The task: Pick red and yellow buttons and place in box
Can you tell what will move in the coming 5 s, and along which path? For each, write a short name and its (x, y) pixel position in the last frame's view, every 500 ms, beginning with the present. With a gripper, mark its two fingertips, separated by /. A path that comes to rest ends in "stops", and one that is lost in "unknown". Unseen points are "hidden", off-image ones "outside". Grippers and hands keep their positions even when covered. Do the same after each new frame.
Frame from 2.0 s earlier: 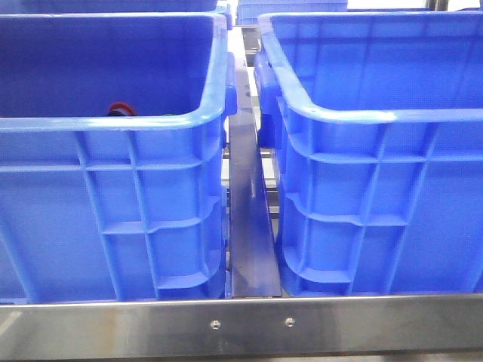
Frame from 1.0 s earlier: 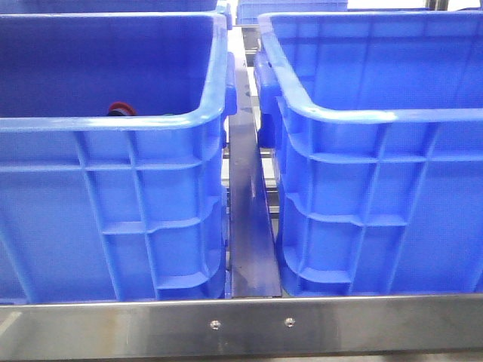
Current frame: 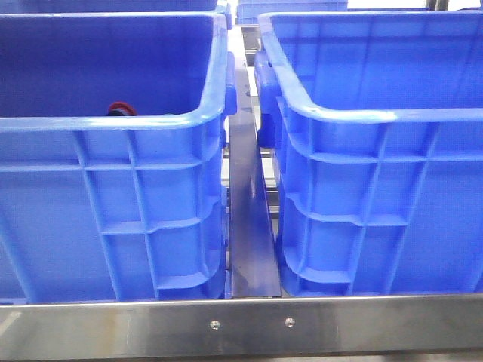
red push button: (118, 115) (118, 115) (118, 115) (118, 115) (118, 115) hidden (92, 38) (137, 15) hidden hidden hidden
left gripper: outside outside (73, 72)/(136, 71) (78, 117)/(137, 118) (77, 131)/(129, 133) (79, 129)/(120, 128) (71, 84)/(98, 80) outside outside outside outside

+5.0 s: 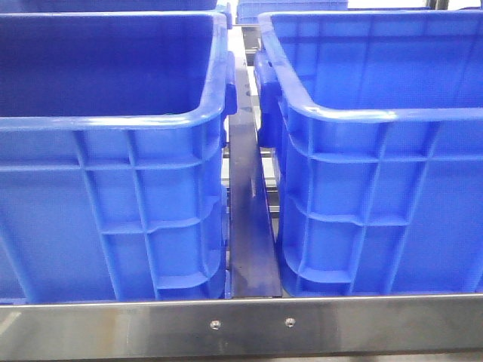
red push button: hidden hidden hidden hidden hidden hidden hidden (437, 35) (420, 81) hidden hidden
right gripper: outside outside outside outside outside outside outside outside (397, 77)/(429, 78) (381, 96)/(417, 97) (381, 75)/(422, 75)

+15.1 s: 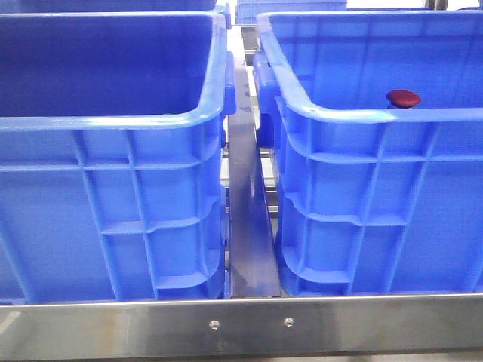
right gripper: outside outside outside (442, 97)/(478, 95) (444, 100)/(480, 99) (446, 106)/(481, 106) (450, 86)/(481, 86) (459, 45)/(481, 45) outside outside outside

